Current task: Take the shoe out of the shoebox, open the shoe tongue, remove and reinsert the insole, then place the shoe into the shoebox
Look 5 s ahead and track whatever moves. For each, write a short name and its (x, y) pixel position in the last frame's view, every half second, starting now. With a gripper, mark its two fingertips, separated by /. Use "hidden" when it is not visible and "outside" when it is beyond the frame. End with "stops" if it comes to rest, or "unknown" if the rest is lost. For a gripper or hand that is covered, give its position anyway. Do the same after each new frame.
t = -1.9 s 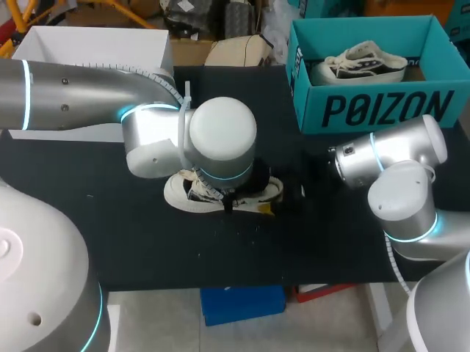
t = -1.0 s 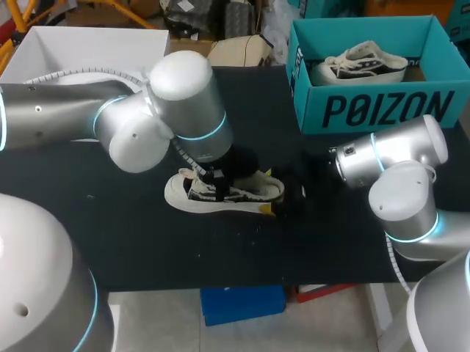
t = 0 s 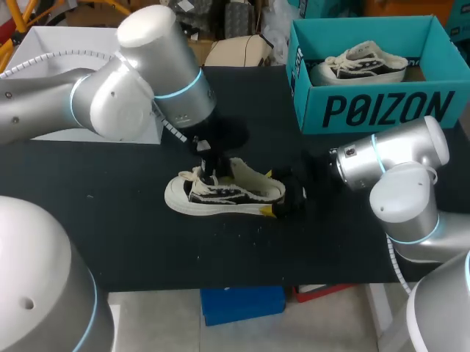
robot's left gripper: (231, 181)/(231, 181) (239, 183)/(239, 183) (247, 192)/(247, 192) (246, 203)/(246, 203) (249, 205)/(249, 205) (250, 199)/(249, 207) (246, 197)/(246, 205) (242, 193)/(242, 203) (236, 191)/(236, 199) (234, 189)/(234, 197) (235, 187)/(236, 195)

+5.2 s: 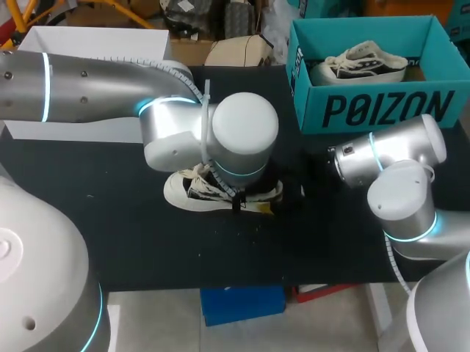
blue and white insole: hidden (228, 193) (228, 191) (228, 190) (230, 189) (232, 188) (236, 188) (241, 188) (241, 188) (242, 188) (256, 168)
robot's left gripper: (236, 190)/(236, 195) (240, 195)/(240, 199) (237, 193)/(238, 197) (237, 183)/(237, 186) (240, 185)/(240, 185) (244, 186)/(244, 187) (257, 189)/(256, 190) (266, 182)/(261, 195) (277, 183)/(273, 195) (280, 186)/(279, 189) (284, 184)/(284, 188)

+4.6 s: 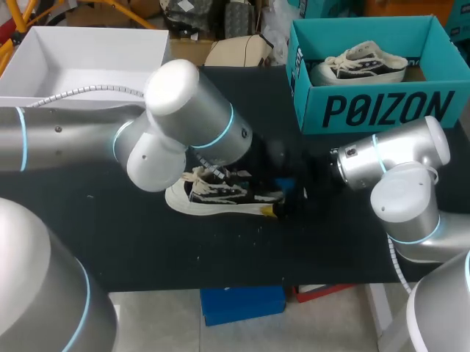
blue and white insole: (242, 188) (259, 163) (276, 139) (285, 121) (281, 111) (284, 91) (289, 81) stops
robot's left gripper: (280, 187)/(280, 190) (290, 176)/(289, 180) (319, 106)/(318, 110) (311, 106)/(311, 110) (305, 76)/(305, 79) (296, 40)/(296, 42) (297, 29)/(297, 31) stops
robot's right gripper: (260, 211)/(260, 187) (260, 212)/(260, 187) (260, 212)/(260, 187) (260, 212)/(260, 187) (260, 212)/(260, 187) (260, 212)/(260, 187) (260, 212)/(260, 187) (264, 215)/(261, 186) (276, 207)/(271, 179) (271, 211)/(270, 182) (265, 206)/(263, 178)

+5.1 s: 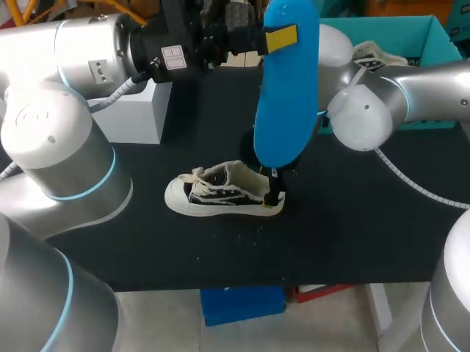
robot's right gripper: (264, 207)/(263, 179) (262, 209)/(260, 181) (258, 206)/(257, 177) (261, 208)/(260, 178) (261, 210)/(261, 180) (264, 214)/(264, 185) (276, 209)/(272, 180) (271, 192)/(267, 173) (256, 187)/(251, 168) (244, 185)/(239, 169) (237, 191)/(233, 174)

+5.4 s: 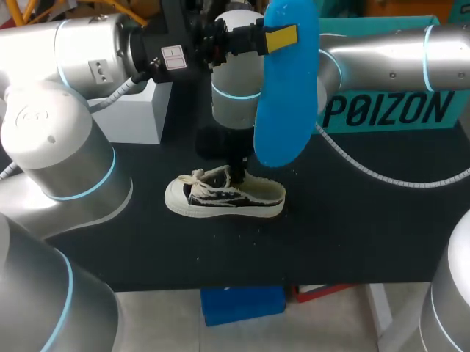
black and cream canvas sneaker: (225, 194) (226, 192) (235, 170) (252, 141) (253, 144) (253, 150) (246, 162) (247, 166) (251, 166) stops
robot's right gripper: (233, 189)/(231, 182) (233, 186)/(232, 185) (242, 153)/(242, 152) (262, 126)/(263, 125) (265, 129)/(266, 128) (263, 142)/(265, 142) (256, 154)/(258, 154) (255, 161)/(267, 160) (239, 140)/(275, 143) (245, 127)/(279, 133) (258, 112)/(284, 130)

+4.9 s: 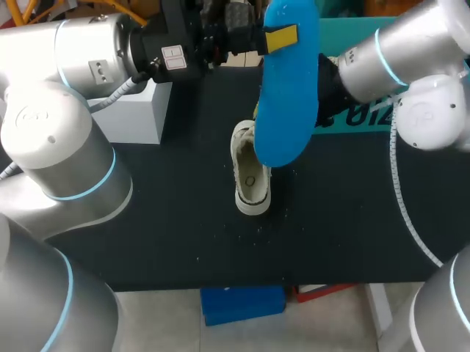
blue and white insole: (287, 80) (287, 80) (287, 80) (287, 79) (293, 82) (300, 97) (295, 129) (287, 165) (283, 204) (285, 221) (283, 213)
robot's left gripper: (295, 30)/(295, 32) (295, 30)/(295, 32) (295, 30)/(295, 32) (304, 49)/(305, 54) (315, 74)/(316, 80) (329, 84)/(328, 91) (327, 142)/(326, 147) (314, 178)/(314, 183) (310, 220)/(310, 225) (308, 243)/(308, 247) (305, 239)/(305, 242)
robot's right gripper: (255, 117)/(283, 132) (269, 106)/(288, 129) (279, 99)/(290, 125) stops

